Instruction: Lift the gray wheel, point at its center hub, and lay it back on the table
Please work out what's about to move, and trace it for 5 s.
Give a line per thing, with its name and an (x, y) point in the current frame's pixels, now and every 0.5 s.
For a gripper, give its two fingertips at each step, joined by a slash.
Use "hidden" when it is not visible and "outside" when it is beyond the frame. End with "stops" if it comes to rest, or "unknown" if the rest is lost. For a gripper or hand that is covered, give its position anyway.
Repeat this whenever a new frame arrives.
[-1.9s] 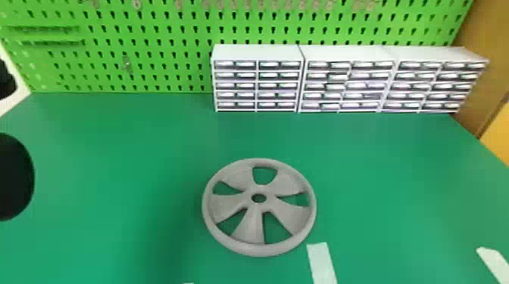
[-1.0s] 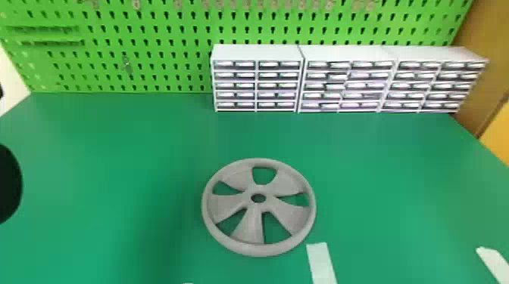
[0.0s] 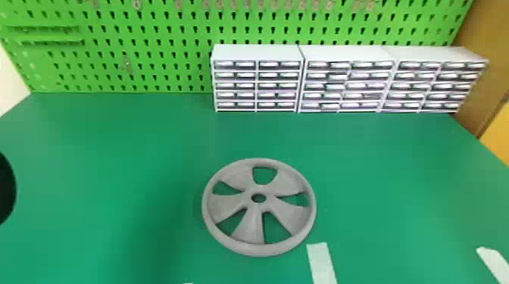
robot's left gripper: outside outside outside outside outside outside outside (100, 16)/(135, 13) (142, 59)/(170, 56) (178, 72)/(204, 71) (192, 86)/(217, 86)
robot's right gripper: outside outside outside outside outside outside outside (362, 27)/(408, 28) (345, 64)/(386, 65) (372, 79)/(412, 84) (402, 93)/(443, 101)

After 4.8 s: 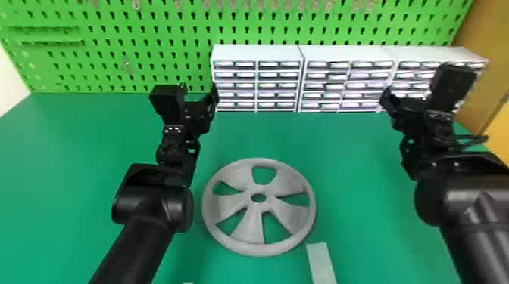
robot's left gripper: (189, 83)/(214, 83) (191, 90)/(215, 90) (196, 95)/(220, 95) (192, 107)/(216, 107) (169, 100)/(194, 100) (170, 102)/(195, 105) (156, 101)/(182, 103) (151, 101)/(178, 102) (149, 101)/(176, 101) (147, 100)/(174, 99) (145, 92)/(173, 91)
robot's right gripper: (391, 87)/(432, 93) (403, 98)/(444, 107) (410, 110)/(451, 119) (392, 116)/(431, 123) (364, 116)/(402, 121) (346, 123)/(383, 127) (358, 123)/(395, 128) (356, 108)/(395, 112) (345, 104)/(383, 107) (332, 99)/(369, 99) (331, 97)/(367, 97)

